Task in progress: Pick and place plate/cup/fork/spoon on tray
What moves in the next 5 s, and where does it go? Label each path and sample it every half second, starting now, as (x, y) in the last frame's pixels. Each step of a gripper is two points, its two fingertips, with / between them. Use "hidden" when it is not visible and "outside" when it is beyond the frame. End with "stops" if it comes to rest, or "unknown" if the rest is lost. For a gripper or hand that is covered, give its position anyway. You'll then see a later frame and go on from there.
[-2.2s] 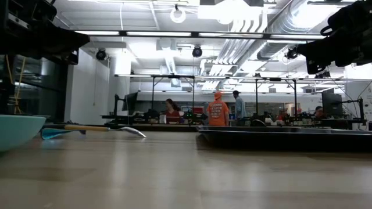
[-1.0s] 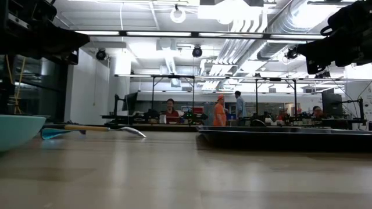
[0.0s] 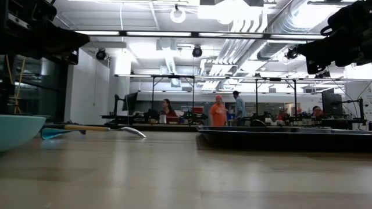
right gripper: (295, 51)/(295, 48) (295, 51)/(295, 48) (295, 51)/(295, 48) (295, 51)/(295, 48) (295, 51)/(295, 48) (295, 51)/(295, 48) (295, 51)/(295, 48) (295, 51)/(295, 48) (299, 37)/(300, 34) (309, 3)/(311, 0) outside

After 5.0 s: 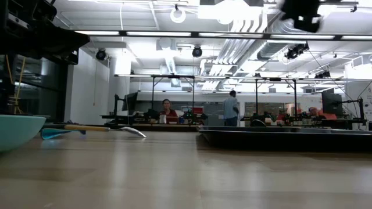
blue textured cup: hidden hidden hidden hidden hidden hidden hidden (347, 46) (260, 62) (280, 101) (278, 106)
right gripper: outside outside outside outside outside outside outside outside (274, 45)/(271, 44) (289, 83)/(286, 83) (289, 91)/(287, 90)

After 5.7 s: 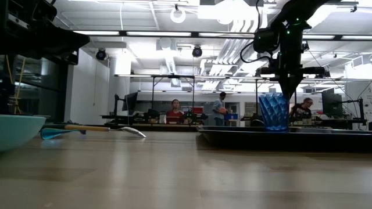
left gripper: (90, 40)/(89, 37) (90, 40)/(89, 37) (90, 40)/(89, 37) (90, 40)/(89, 37) (90, 40)/(89, 37) (90, 40)/(89, 37) (90, 32)/(89, 28) (103, 59)/(102, 54) (104, 101)/(107, 96) (103, 134)/(108, 130) (105, 133)/(110, 130)
right gripper: (289, 101)/(287, 100) (291, 100)/(287, 100) (293, 100)/(288, 99) (293, 95)/(282, 95) (268, 72)/(260, 68) (234, 43)/(233, 33) (224, 9)/(227, 5) (224, 11)/(225, 3) (223, 16)/(223, 5) stops

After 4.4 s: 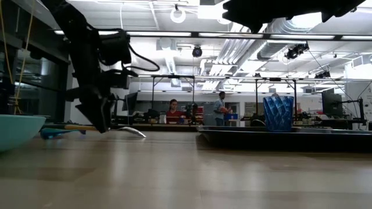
metal spoon with wooden handle: (105, 129) (106, 128) (124, 108) (127, 79) (128, 47) (129, 26) (132, 30) (142, 38) (196, 61) (266, 88) (260, 101)
left gripper: (103, 133)/(109, 129) (102, 136)/(108, 133) (123, 113)/(126, 111) (130, 81)/(131, 77) (136, 48)/(134, 41) (141, 25)/(137, 16) (143, 30)/(139, 20) (147, 35)/(142, 23) (156, 43)/(150, 28) (158, 48)/(155, 39) (158, 45)/(155, 35)
right gripper: (223, 16)/(223, 6) (223, 16)/(223, 6) (222, 10)/(222, 1) (203, 10)/(204, 3) (182, 11)/(183, 5) (164, 13)/(165, 7) (157, 17)/(155, 6) (162, 22)/(161, 14) (213, 41)/(211, 36) (285, 73)/(282, 69) (291, 96)/(289, 92)

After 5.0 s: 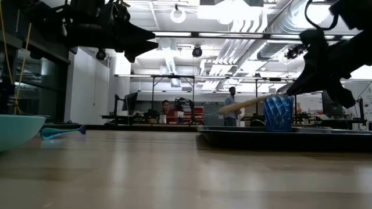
metal spoon with wooden handle: (258, 100) (288, 109) (295, 116) (294, 121) (295, 126) hidden hidden hidden hidden hidden hidden
right gripper: (288, 95)/(287, 92) (325, 100)/(321, 96) (332, 108)/(329, 104) (328, 118)/(324, 113) (330, 126)/(326, 122) (338, 131)/(329, 129) (339, 125)/(327, 121) (315, 103)/(303, 97) (276, 74)/(267, 67) (237, 45)/(231, 37) (221, 41)/(216, 33)

